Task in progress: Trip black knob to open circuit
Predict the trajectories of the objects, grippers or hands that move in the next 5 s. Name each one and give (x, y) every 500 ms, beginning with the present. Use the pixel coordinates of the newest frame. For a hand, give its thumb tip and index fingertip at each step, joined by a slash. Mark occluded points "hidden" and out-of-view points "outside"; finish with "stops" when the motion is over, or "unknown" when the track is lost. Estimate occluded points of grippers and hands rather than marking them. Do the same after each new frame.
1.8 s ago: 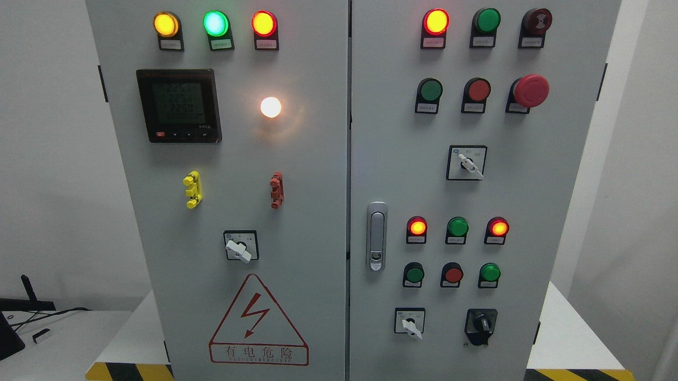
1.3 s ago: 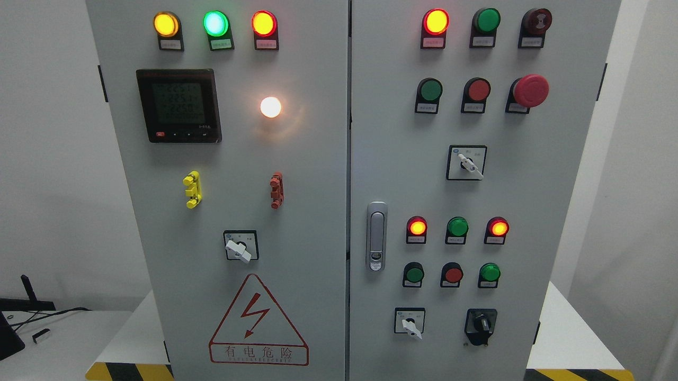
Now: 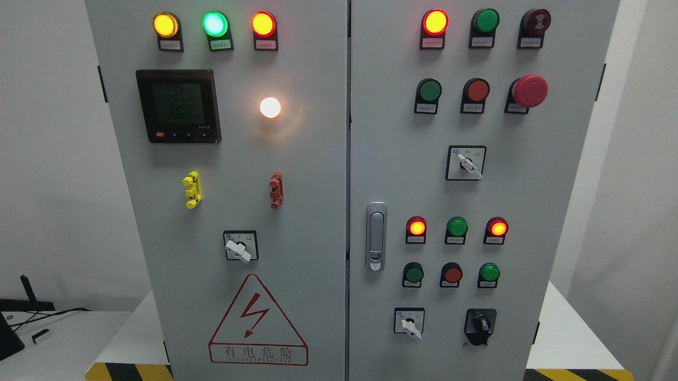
five-fingered robot hand: outside outside outside outside outside outside outside (521, 380)/(528, 374) (510, 376)/(516, 366) (499, 373)/(503, 359) (497, 366)/(501, 353)

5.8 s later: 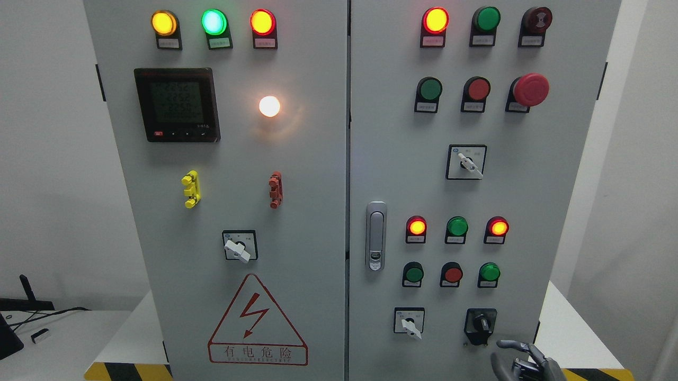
black rotary knob: (482, 328) (482, 328) (482, 328) (482, 328) (482, 328) (481, 328) (479, 327) (476, 326) (472, 326) stops
five-fingered robot hand: (494, 356)/(498, 343) (494, 352)/(498, 341) (493, 351)/(497, 340) (493, 347)/(497, 336) (490, 347)/(494, 336) (484, 349)/(488, 337) (479, 349)/(485, 337) (474, 349)/(480, 337) (469, 349)/(475, 338) (465, 349)/(470, 338) (462, 349)/(468, 338)

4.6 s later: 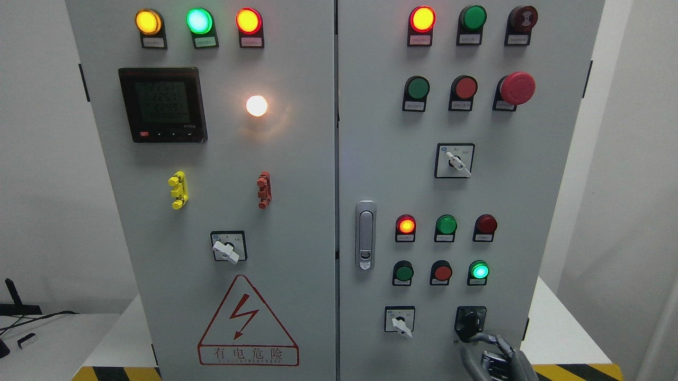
five-fingered robot hand: (464, 349)/(469, 338) (462, 349)/(467, 338) (464, 350)/(468, 338) (468, 350)/(473, 339) (475, 350)/(479, 338) (483, 349)/(486, 337) (488, 349)/(492, 338) (494, 369)/(499, 359) (498, 380)/(503, 373) outside outside

